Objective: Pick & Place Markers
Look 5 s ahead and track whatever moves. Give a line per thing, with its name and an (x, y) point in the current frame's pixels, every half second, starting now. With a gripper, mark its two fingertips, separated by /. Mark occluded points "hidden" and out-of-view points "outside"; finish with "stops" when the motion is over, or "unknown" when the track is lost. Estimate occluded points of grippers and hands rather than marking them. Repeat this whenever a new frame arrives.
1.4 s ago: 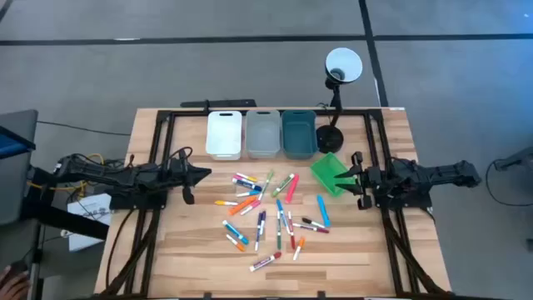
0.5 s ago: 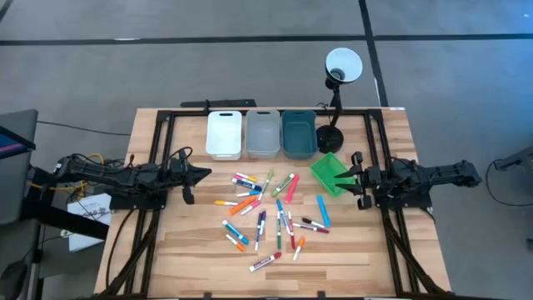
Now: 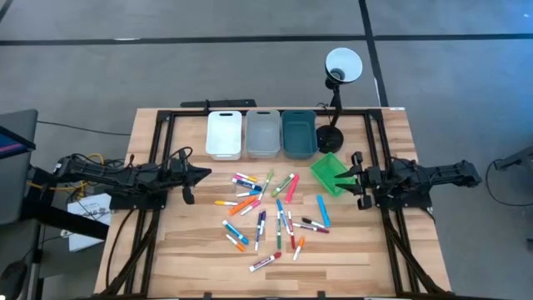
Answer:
white marker with pink cap: (243, 180) (243, 180) (243, 180) (243, 180) (243, 180) (243, 180) (243, 180) (243, 180) (244, 180) (246, 167) (245, 167)
white marker with yellow cap: (247, 177) (247, 177) (247, 177) (247, 177) (247, 177) (247, 177) (247, 177) (247, 177) (247, 177) (252, 167) (252, 167)
robot's left gripper: (212, 171)/(212, 171) (212, 171)/(212, 171) (212, 171)/(212, 171) (210, 167)/(210, 167) (204, 159)/(204, 159) (214, 167)/(214, 167) (228, 177)/(228, 180) (238, 176)/(240, 183) (239, 178)/(241, 184) (239, 184)/(240, 190) (241, 184)/(242, 187)
robot's right gripper: (334, 185)/(334, 178) (334, 185)/(334, 178) (334, 185)/(334, 178) (334, 185)/(334, 178) (334, 185)/(334, 178) (334, 185)/(334, 178) (334, 185)/(334, 178) (335, 185)/(334, 178) (335, 184)/(334, 177) (343, 175)/(341, 169) (331, 175)/(329, 169)

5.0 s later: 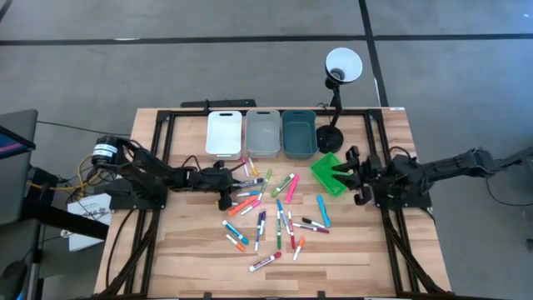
dark blue dry-erase marker: (248, 183) (240, 161) (232, 140) (227, 132) (227, 135) (230, 138) stops
green dry-erase marker: (283, 185) (283, 185) (283, 185) (283, 185) (283, 185) (283, 185) (283, 185) (283, 185) (282, 184) (268, 175) (263, 167)
pink highlighter: (292, 188) (292, 188) (292, 188) (292, 188) (292, 188) (292, 188) hidden hidden (297, 191) (306, 197) (308, 199)
robot's left gripper: (241, 184)/(242, 187) (229, 153)/(231, 156) (218, 138)/(221, 139) (225, 138)/(227, 140) (220, 139)/(224, 141) (221, 128)/(226, 132) (236, 156)/(238, 163) stops
robot's right gripper: (331, 175)/(329, 169) (296, 173)/(297, 164) (281, 166)/(283, 155) (281, 149)/(285, 139) (279, 138)/(282, 129) (274, 154)/(276, 144) (276, 190)/(275, 180) (283, 192)/(282, 183) (283, 189)/(282, 184) (259, 180)/(259, 175) (260, 165)/(261, 159)

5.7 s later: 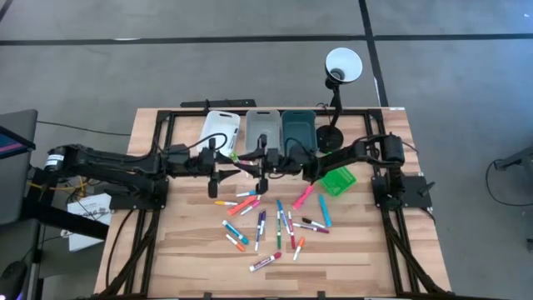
green dry-erase marker: (242, 165) (235, 164) (232, 158) (223, 136) (227, 128) (225, 128) (227, 131) (231, 133) stops
robot's left gripper: (240, 163)/(241, 170) (241, 162)/(241, 168) (240, 164)/(240, 168) (220, 132)/(222, 134) (230, 135)/(232, 136) (222, 136)/(225, 137) (224, 133)/(228, 137) (226, 143)/(228, 149) (231, 192)/(230, 198) (242, 201)/(242, 207) (244, 197)/(245, 203)
robot's right gripper: (234, 163)/(235, 159) (228, 163)/(228, 158) (231, 160)/(232, 151) (270, 168)/(273, 154) (277, 186)/(278, 174) (281, 190)/(281, 179) (281, 192)/(282, 182) (290, 188)/(291, 177) (286, 196)/(287, 186) (291, 210)/(289, 200) (284, 257)/(280, 250)

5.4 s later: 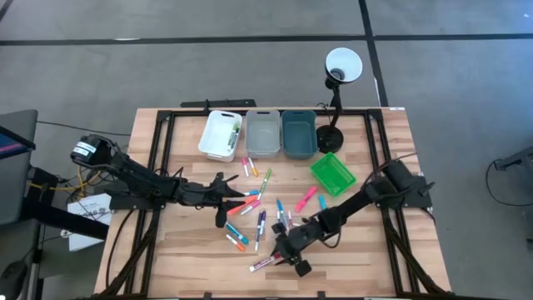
red dry-erase marker: (266, 262) (263, 255) (253, 221) (251, 199) (248, 187) (247, 184) (247, 181) (238, 151) (223, 131) (224, 133) (228, 137)
robot's left gripper: (245, 196)/(246, 202) (246, 197)/(246, 203) (246, 197)/(247, 203) (248, 181)/(249, 191) (248, 182)/(249, 191) (249, 184)/(249, 188) (249, 183)/(250, 187) (238, 153)/(240, 156) (219, 133)/(222, 134) (222, 136)/(225, 137) (222, 137)/(225, 138)
robot's right gripper: (275, 264)/(271, 257) (272, 258)/(271, 256) (262, 222)/(261, 218) (263, 195)/(263, 191) (259, 189)/(259, 185) (259, 187)/(259, 183) (260, 182)/(259, 177) (271, 172)/(273, 160) (274, 173)/(277, 161) (274, 166)/(277, 155) (274, 166)/(277, 156)

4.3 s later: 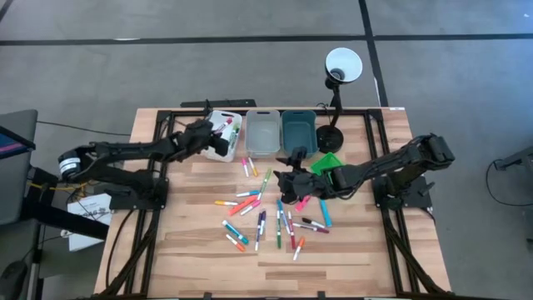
red dry-erase marker: (221, 129) (228, 137) stops
robot's left gripper: (219, 133)/(221, 135) (222, 138)/(225, 140) (222, 137)/(226, 140) (226, 128)/(232, 133) (237, 165)/(239, 170) (239, 172)/(241, 177) stops
robot's right gripper: (274, 170)/(277, 159) (275, 166)/(277, 155) (271, 177)/(272, 166) (273, 192)/(272, 182) (268, 196)/(265, 187) (266, 193)/(263, 184) (270, 194)/(269, 192) (272, 194)/(271, 192) (293, 139)/(295, 138) (282, 164)/(282, 162) (269, 172)/(276, 167)

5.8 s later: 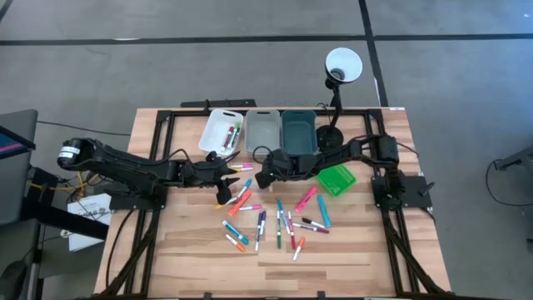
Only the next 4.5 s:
thin light green marker: (271, 177) (275, 176) (282, 170) (292, 136) stops
robot's right gripper: (266, 172)/(272, 170) (271, 173)/(272, 173) (277, 172)/(277, 171) (297, 131)/(298, 131) (302, 136)/(302, 136) (300, 130)/(301, 130) (298, 165)/(302, 156) (288, 204)/(291, 195) (281, 215)/(284, 208) (280, 211)/(282, 205)

